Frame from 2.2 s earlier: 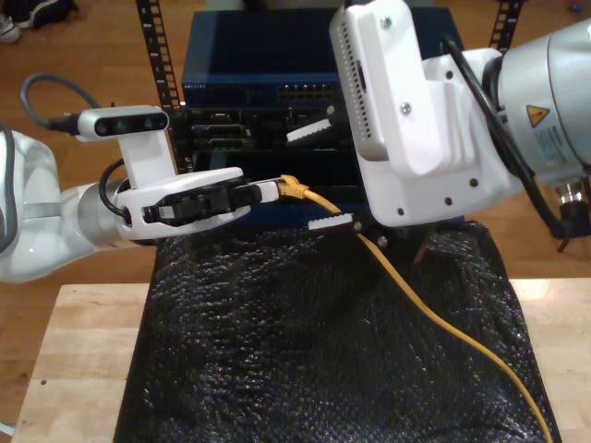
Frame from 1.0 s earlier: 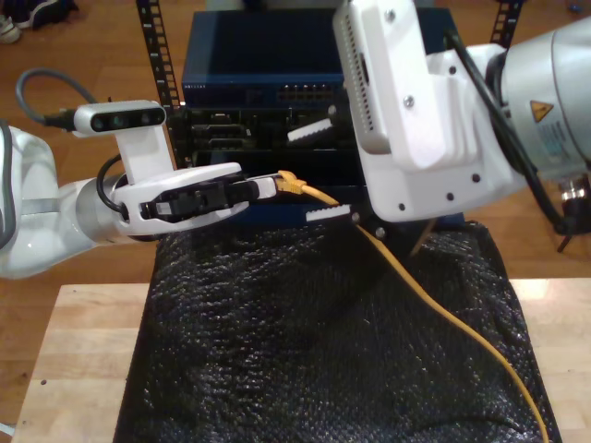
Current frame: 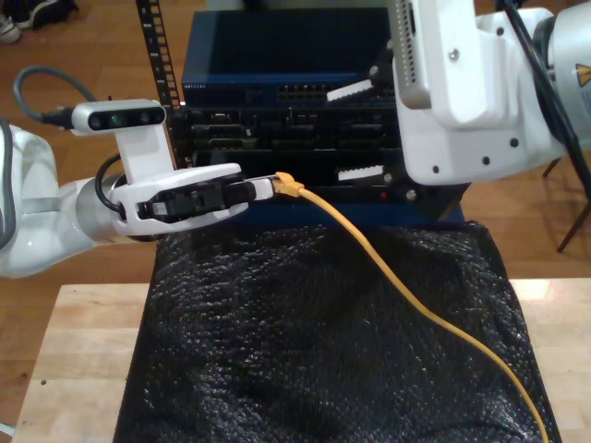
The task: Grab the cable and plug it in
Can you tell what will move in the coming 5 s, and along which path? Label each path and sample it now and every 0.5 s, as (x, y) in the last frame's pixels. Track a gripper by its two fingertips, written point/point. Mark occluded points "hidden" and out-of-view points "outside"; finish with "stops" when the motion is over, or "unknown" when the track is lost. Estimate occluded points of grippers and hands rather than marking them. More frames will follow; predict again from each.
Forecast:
yellow ethernet cable: (417, 305) (416, 305) (414, 304) (413, 303) (415, 304) (410, 305) (405, 305) (409, 304) stops
robot's left gripper: (270, 195)/(263, 197) (269, 194)/(261, 196) (266, 192)/(258, 194) (266, 192)/(258, 193) (267, 191)/(259, 193) (267, 192)/(260, 193) (270, 192)/(263, 194) (277, 192)/(270, 194) (274, 189)/(267, 191) (266, 183)/(259, 185) (263, 185)/(256, 187)
robot's right gripper: (354, 171)/(345, 103) (349, 187)/(340, 124) (330, 198)/(319, 143) (321, 188)/(316, 161) (317, 181)/(316, 176) (323, 192)/(316, 158) (335, 189)/(323, 115) (346, 157)/(339, 78) (321, 175)/(309, 97) (311, 207)/(297, 134) (304, 221)/(288, 150)

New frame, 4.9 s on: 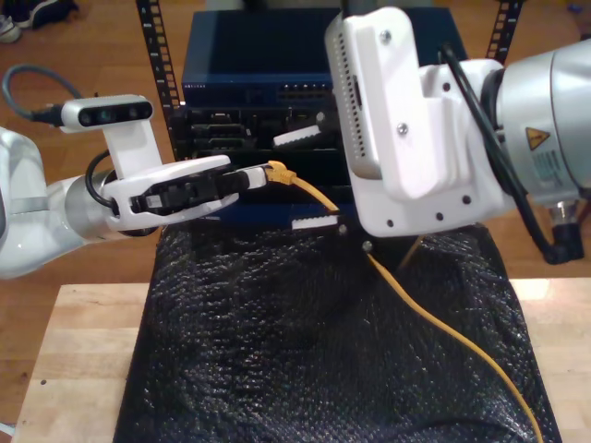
yellow ethernet cable: (410, 301) (414, 308) (420, 305) (426, 302) (433, 298) (443, 292) (453, 289) stops
robot's left gripper: (263, 184)/(256, 186) (264, 187)/(257, 188) (264, 188)/(257, 189) (264, 188)/(257, 189) (262, 188)/(255, 189) (261, 188)/(253, 189) (264, 190)/(257, 191) (266, 191)/(258, 192) (266, 191)/(258, 192) (266, 191)/(258, 192) (268, 193)/(240, 195)
robot's right gripper: (304, 218)/(289, 147) (297, 217)/(283, 146) (296, 202)/(286, 142) (291, 193)/(284, 148) (290, 190)/(284, 151) (288, 188)/(283, 155) (288, 185)/(283, 157) (287, 184)/(283, 158) (287, 183)/(284, 158) (286, 179)/(283, 162) (285, 178)/(283, 163)

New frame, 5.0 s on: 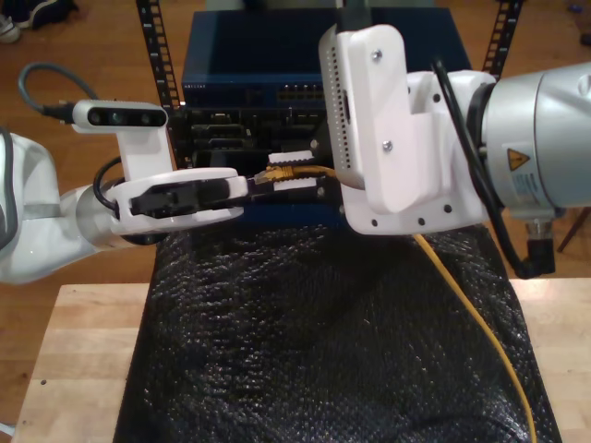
yellow ethernet cable: (457, 290) (464, 280) (470, 269) (526, 272) (557, 278) (553, 270) (549, 262) (548, 268) (546, 274) (544, 280) (543, 284)
robot's left gripper: (268, 193)/(240, 195) (284, 191)/(224, 195) (272, 170)/(231, 177) (232, 167)/(203, 179) (167, 205)/(149, 233) (102, 242)/(74, 287) (12, 293)/outside outside outside outside outside
robot's right gripper: (285, 178)/(283, 163) (286, 173)/(284, 159) (324, 143)/(324, 129) (410, 153)/(411, 142) (472, 190)/(474, 181) (482, 230)/(483, 221) (487, 243)/(488, 235) (487, 245)/(488, 237) (486, 257)/(487, 250) (486, 271)/(487, 263) (487, 276)/(487, 268)

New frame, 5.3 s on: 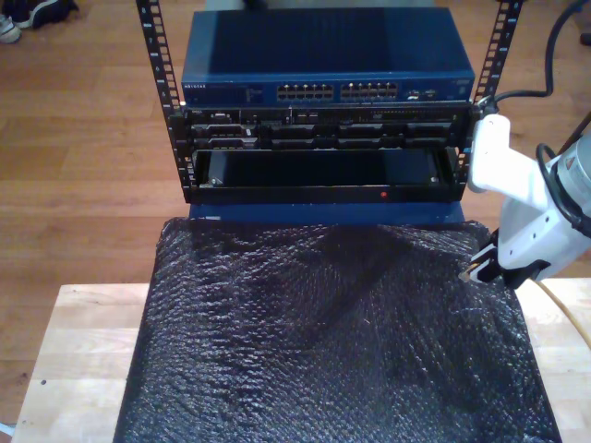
yellow ethernet cable: (543, 287) (543, 286) (543, 286) (542, 286) (536, 294) (531, 295) (531, 285) (531, 283) (529, 279) (526, 275) (515, 268)
robot's right gripper: (487, 277)/(488, 269) (486, 275)/(487, 268) (486, 275)/(487, 267) (486, 271)/(487, 263) (484, 265)/(487, 258) (460, 230)/(461, 222) (453, 203)/(453, 195) (442, 157)/(442, 148) (440, 148)/(441, 139) (434, 142)/(435, 133) (418, 126)/(418, 118)

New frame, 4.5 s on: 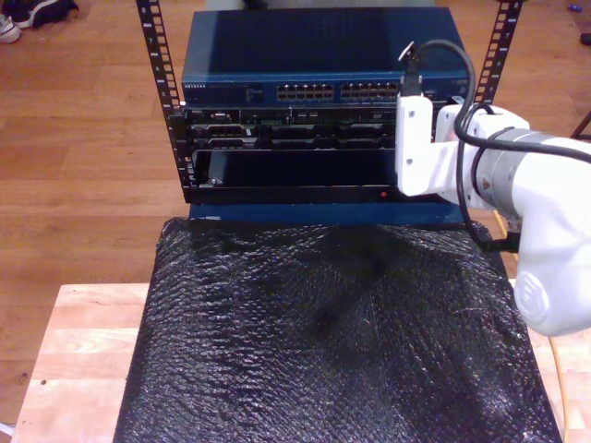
yellow ethernet cable: (526, 275) (515, 268) (510, 267) (509, 265) (509, 263) (509, 262) (507, 258) (506, 254) (504, 254) (500, 255) (496, 255)
robot's right gripper: (434, 142)/(435, 133) (418, 126)/(418, 118) (404, 130)/(404, 122) (397, 116)/(397, 108) (405, 98)/(406, 90) (415, 97)/(417, 89) (432, 87)/(434, 80) (428, 84)/(430, 77) (425, 99)/(427, 93) (409, 105)/(411, 99) (407, 105)/(409, 99)

